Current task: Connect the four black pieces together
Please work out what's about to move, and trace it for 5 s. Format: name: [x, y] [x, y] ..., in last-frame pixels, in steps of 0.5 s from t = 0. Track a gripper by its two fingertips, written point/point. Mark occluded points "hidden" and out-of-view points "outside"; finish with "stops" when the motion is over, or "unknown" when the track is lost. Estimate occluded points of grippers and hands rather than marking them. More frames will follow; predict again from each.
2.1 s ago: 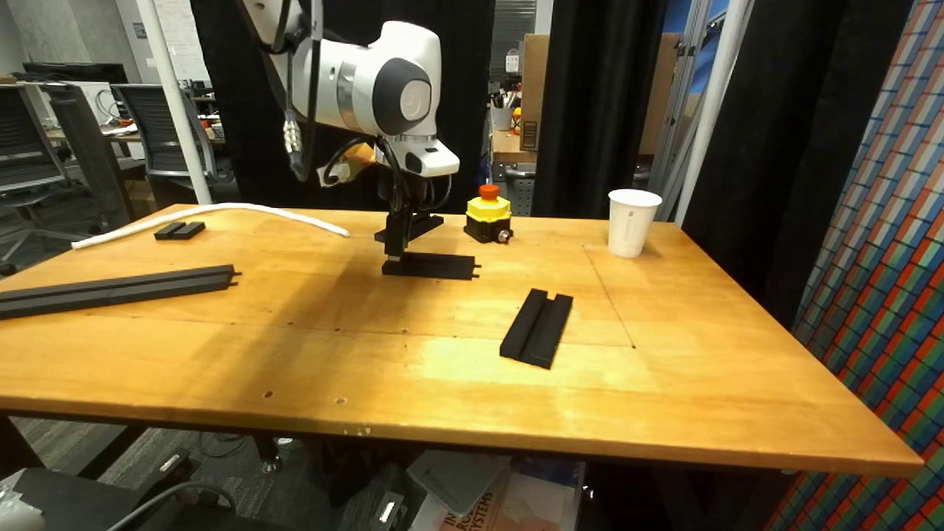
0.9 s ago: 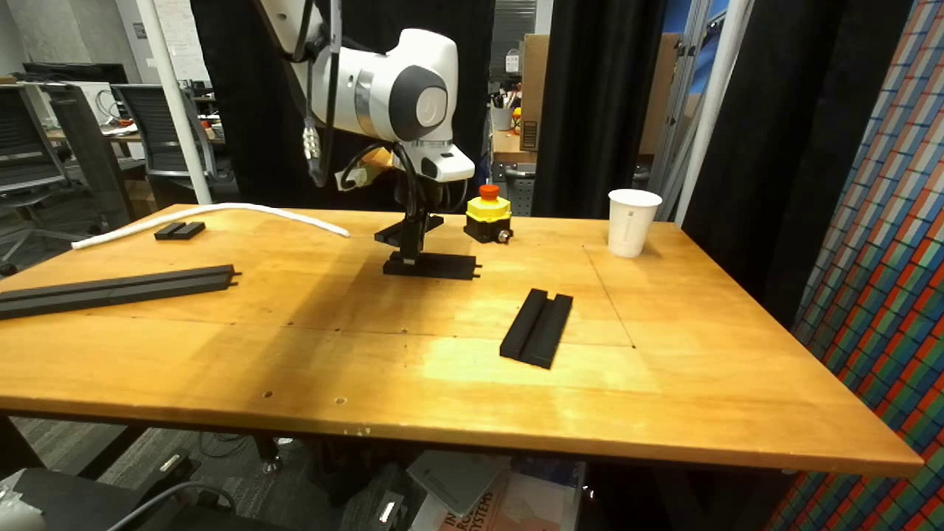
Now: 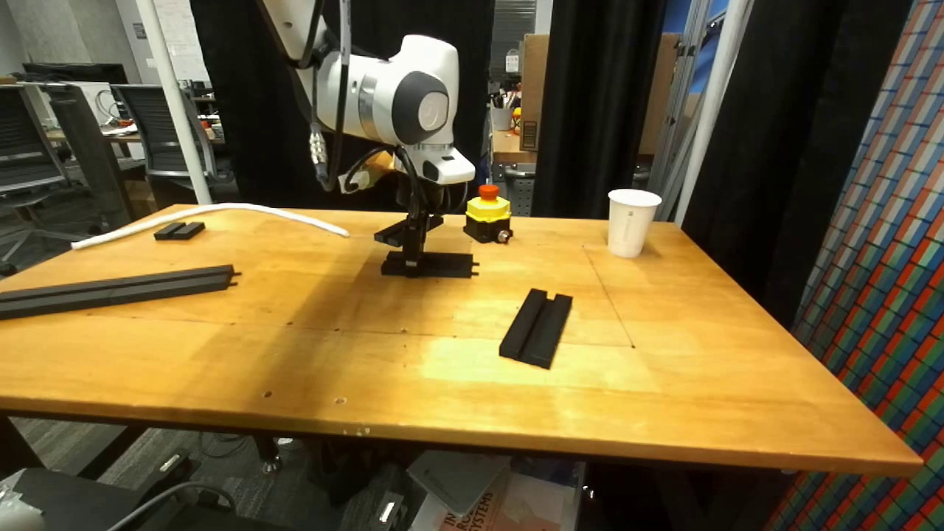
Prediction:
short black track piece: [428, 264] [370, 258] [316, 257] [302, 261] [290, 265] [278, 269] [266, 273] [253, 276] stops
long black track: [114, 291] [114, 291] [114, 291] [114, 291] [109, 291] [104, 292] [99, 292] [90, 293] stops
gripper: [414, 277]/[418, 259] [357, 271]/[359, 254] [303, 269]/[301, 253] [290, 273]/[286, 258] [276, 279]/[272, 264] [268, 282]/[264, 267] [253, 287]/[254, 271] [233, 291]/[241, 273] stops

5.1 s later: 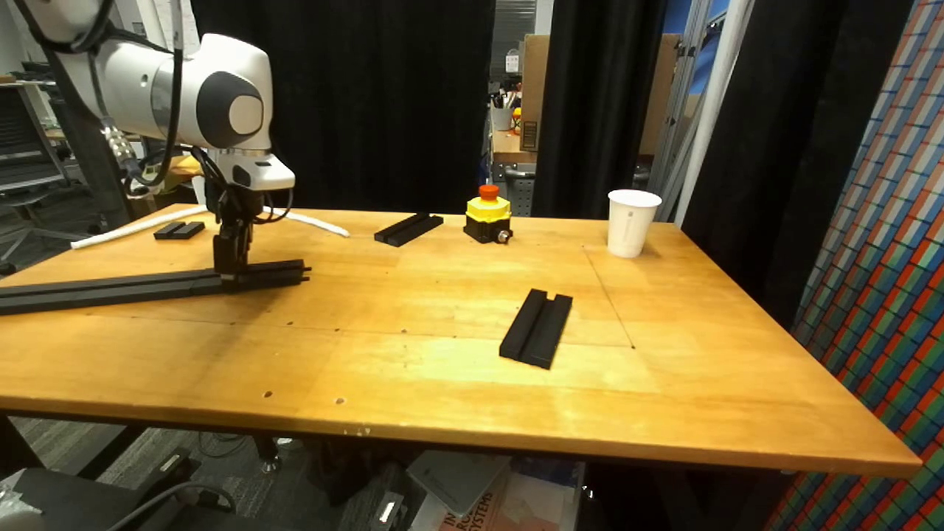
gripper: [232, 291]/[240, 273] [232, 291]/[239, 273] [218, 294]/[228, 269] [184, 249]/[201, 227] [185, 184]/[206, 174] [247, 164]/[240, 159] [357, 185]/[311, 178] [462, 258]/[395, 240] [506, 302]/[436, 285] [544, 316]/[477, 300] [568, 326]/[503, 310]

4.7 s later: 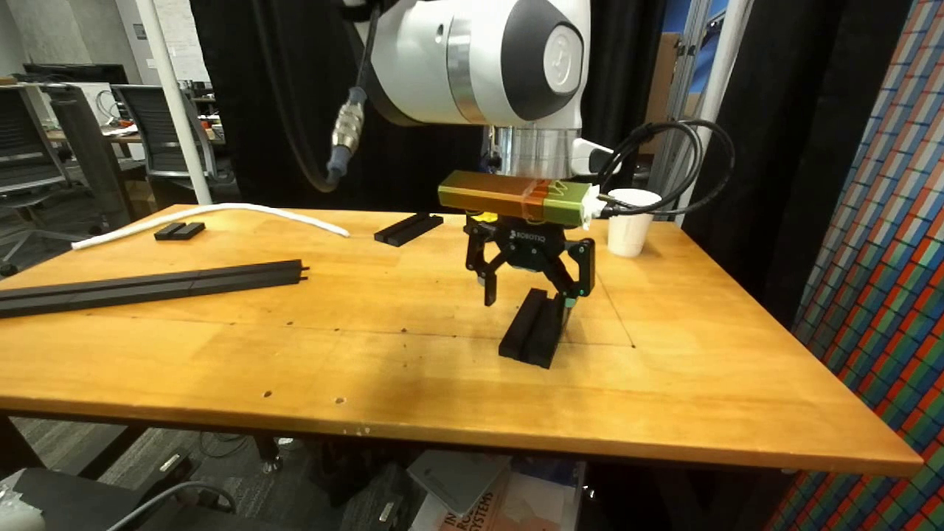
short black track piece: [537, 327] [535, 326] [532, 325] [517, 317] [475, 293] [433, 270] [394, 249] [380, 248] [368, 253] [357, 257] [352, 261]
gripper: [560, 322]/[494, 306] [569, 329]/[506, 314] [564, 340]/[504, 324] [556, 335]/[512, 323] [529, 330]/[488, 315] [448, 285]/[421, 267] [393, 263]/[383, 242] [374, 262]/[371, 242] [364, 266]/[362, 248] [353, 269]/[351, 253] [348, 272]/[347, 256]

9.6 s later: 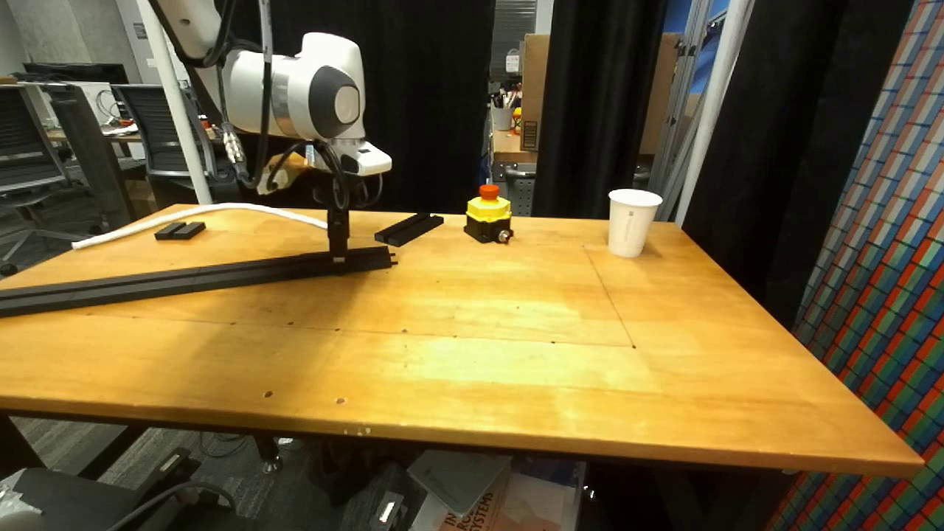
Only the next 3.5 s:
gripper: [342, 273]/[341, 258] [342, 273]/[341, 258] [341, 272]/[340, 257] [337, 270]/[336, 255] [332, 277]/[328, 256] [293, 214]/[282, 202] [214, 135]/[181, 139] [132, 28]/[52, 50]

